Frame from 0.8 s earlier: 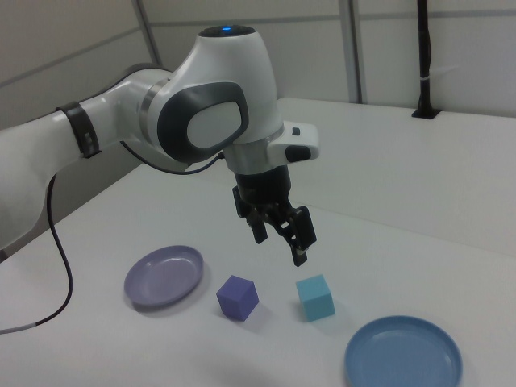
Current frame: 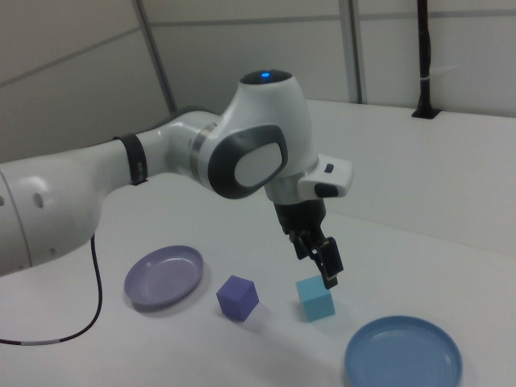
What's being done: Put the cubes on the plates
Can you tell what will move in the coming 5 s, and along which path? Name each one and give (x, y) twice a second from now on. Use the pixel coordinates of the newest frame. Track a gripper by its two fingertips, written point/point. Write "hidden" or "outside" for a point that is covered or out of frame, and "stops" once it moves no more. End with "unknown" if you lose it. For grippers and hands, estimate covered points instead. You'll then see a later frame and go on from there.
light blue cube: (315, 298) (315, 298) (315, 298) (315, 298) (315, 298) (319, 296) (341, 287) (368, 292) (413, 347) (410, 360) (410, 360)
gripper: (331, 286)/(305, 259) (326, 304)/(310, 276) (326, 306)/(311, 279) (325, 305)/(311, 278) (317, 303)/(305, 275) (306, 317)/(296, 293) (321, 314)/(314, 298) (357, 299)/(350, 281) (401, 364)/(390, 345) (400, 366)/(380, 332) (306, 286)/(280, 270)

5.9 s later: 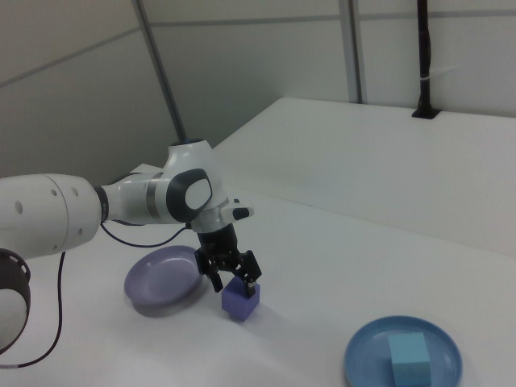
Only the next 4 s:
purple cube: (240, 298) (239, 294) (214, 285) (173, 272) (148, 265) (153, 270) stops
gripper: (251, 296)/(221, 291) (248, 312)/(227, 308) (211, 261)/(192, 258) (164, 266)/(145, 264) (160, 266)/(137, 264) (170, 239)/(146, 235) (195, 227)/(171, 221) (238, 241)/(209, 228) (251, 252)/(218, 233)

